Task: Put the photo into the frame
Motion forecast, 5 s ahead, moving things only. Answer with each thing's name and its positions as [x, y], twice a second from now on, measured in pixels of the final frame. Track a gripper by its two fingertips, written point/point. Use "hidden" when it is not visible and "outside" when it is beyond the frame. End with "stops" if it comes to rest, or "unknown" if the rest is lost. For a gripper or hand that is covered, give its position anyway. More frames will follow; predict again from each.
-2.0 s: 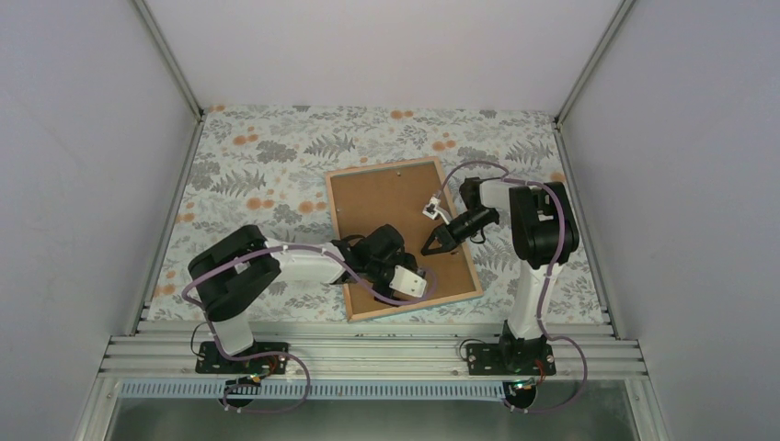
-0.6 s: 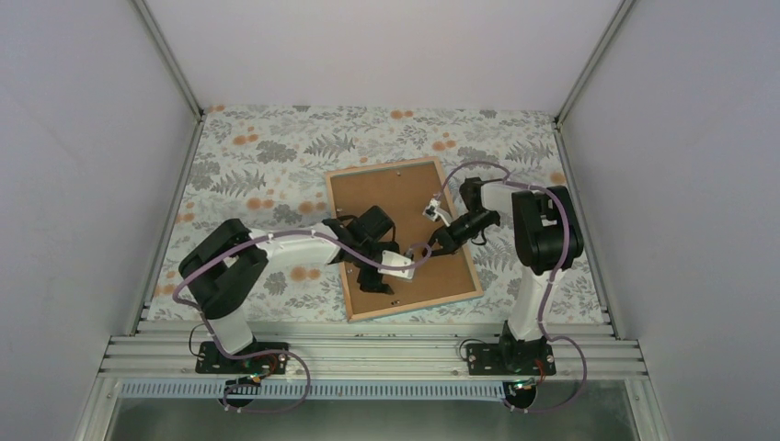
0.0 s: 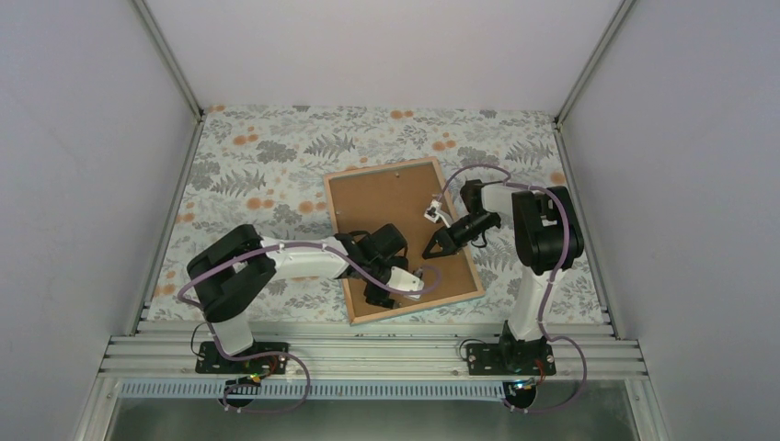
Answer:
robot's left gripper: [406, 278]/[397, 307] [401, 270]/[394, 298] [406, 276]/[398, 305] [382, 184]/[391, 219] [375, 156]/[390, 184] [378, 149]/[393, 176] [387, 144]/[401, 171] [385, 145]/[400, 168] [382, 128]/[401, 155] [395, 189]/[406, 218] [395, 208]/[401, 229]
robot's right gripper: [424, 257]/[425, 256] [424, 257]/[425, 256] [424, 257]/[426, 256] [423, 255]/[425, 255] [417, 224]/[420, 224] [414, 228]/[416, 228] [413, 229]/[414, 228] [412, 228]/[414, 228] [416, 198]/[426, 193] [439, 199]/[463, 189] [436, 201]/[461, 192]

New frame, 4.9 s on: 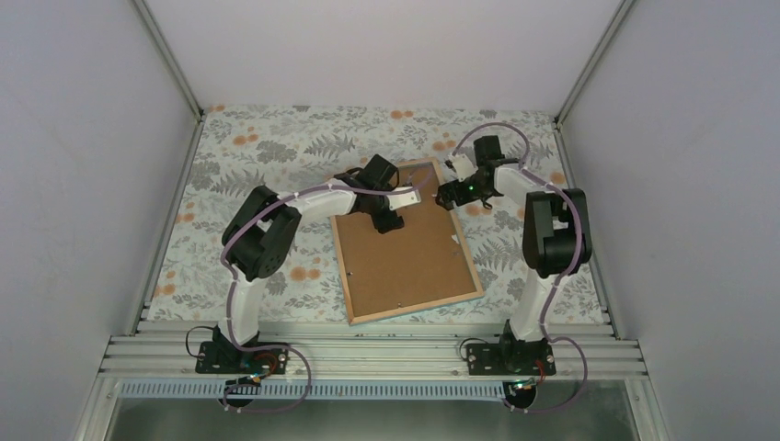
robot's right gripper: [437, 201]/[462, 192] [433, 196]/[455, 187] [440, 188]/[456, 182] [443, 189]/[458, 181] [443, 192]/[460, 183] [448, 218]/[474, 199] [454, 245]/[481, 228] [453, 254]/[478, 236] [464, 255]/[480, 241] [467, 257]/[482, 244] [468, 259]/[480, 250]

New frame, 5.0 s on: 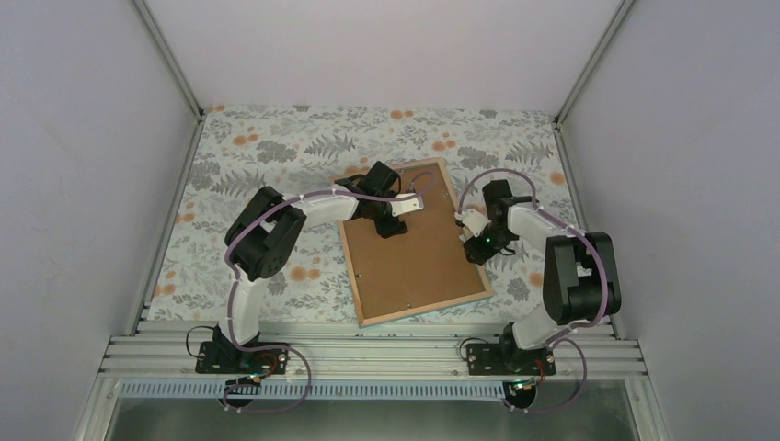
blue wooden picture frame with flower photo: [406, 240] [408, 240] [408, 238] [402, 232] [394, 220] [392, 217] [392, 217] [385, 213] [380, 210] [382, 211] [384, 215]
robot's left gripper: [400, 211]/[405, 231] [399, 212]/[405, 231] [397, 208]/[404, 231] [371, 175]/[385, 206] [378, 209]/[387, 241] [406, 257]/[408, 285] [415, 276]/[415, 294] [403, 275]/[402, 285] [401, 267]/[401, 281] [401, 272]/[401, 277] [400, 276]/[400, 281]
robot's right gripper: [468, 259]/[480, 250] [476, 249]/[478, 248] [475, 249]/[478, 247] [465, 231]/[468, 230] [452, 218]/[465, 216] [476, 194]/[495, 193] [473, 199]/[489, 200] [471, 201]/[487, 203] [467, 205]/[480, 210] [458, 215]/[464, 226] [444, 211]/[446, 225]

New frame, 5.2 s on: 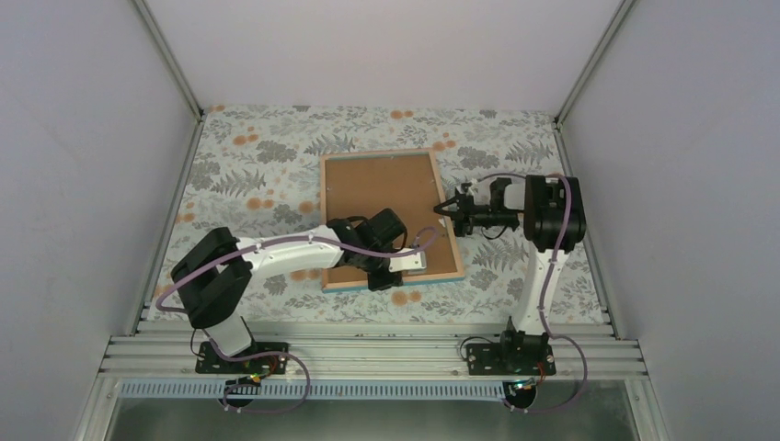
blue wooden picture frame with flower photo: [385, 218] [386, 220] [392, 209] [407, 176] [413, 137] [395, 140] [392, 169] [388, 196] [379, 210] stops
robot's left gripper: [401, 279]/[401, 283] [400, 285]/[400, 290] [398, 247]/[401, 281] [349, 158]/[365, 191] [285, 136]/[313, 159] [213, 124]/[252, 133] [203, 125]/[242, 131] [205, 130]/[242, 133] [199, 130]/[238, 133] [194, 118]/[235, 125] [205, 97]/[242, 111]
robot's right gripper: [434, 209]/[434, 223] [429, 211]/[428, 216] [430, 205]/[431, 208] [443, 161]/[444, 163] [459, 115]/[464, 113] [394, 151]/[398, 143] [386, 193]/[387, 186] [380, 225]/[382, 209] [371, 263]/[372, 231] [357, 271]/[360, 231] [399, 189]/[422, 151]

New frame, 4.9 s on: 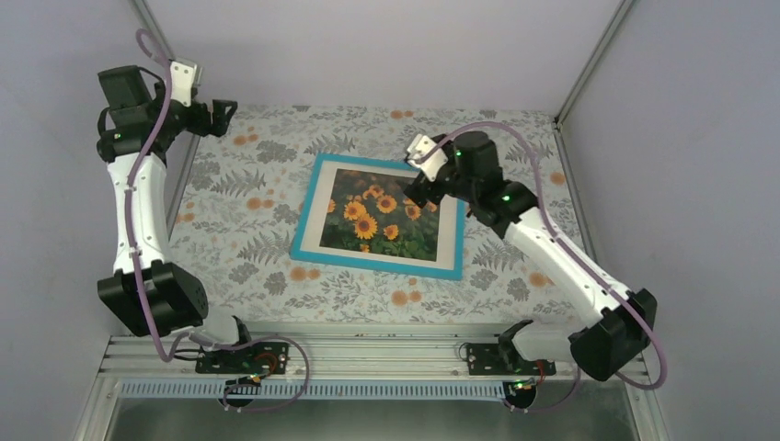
robot's left gripper: [197, 91]/[236, 105] [282, 118]/[307, 136] [328, 139]/[348, 150] [342, 146]/[362, 156] [338, 160]/[357, 172] [319, 179]/[338, 194] [309, 215]/[325, 235] [312, 206]/[326, 226] [319, 214]/[334, 231] [311, 233]/[327, 251] [310, 233]/[327, 251]
robot's right gripper: [396, 183]/[420, 146] [404, 257]/[408, 218] [399, 306]/[395, 274] [397, 319]/[394, 291] [402, 313]/[402, 288] [416, 286]/[425, 268] [424, 247]/[440, 241] [432, 228]/[448, 226] [430, 225]/[446, 226] [424, 225]/[438, 224] [424, 228]/[439, 225]

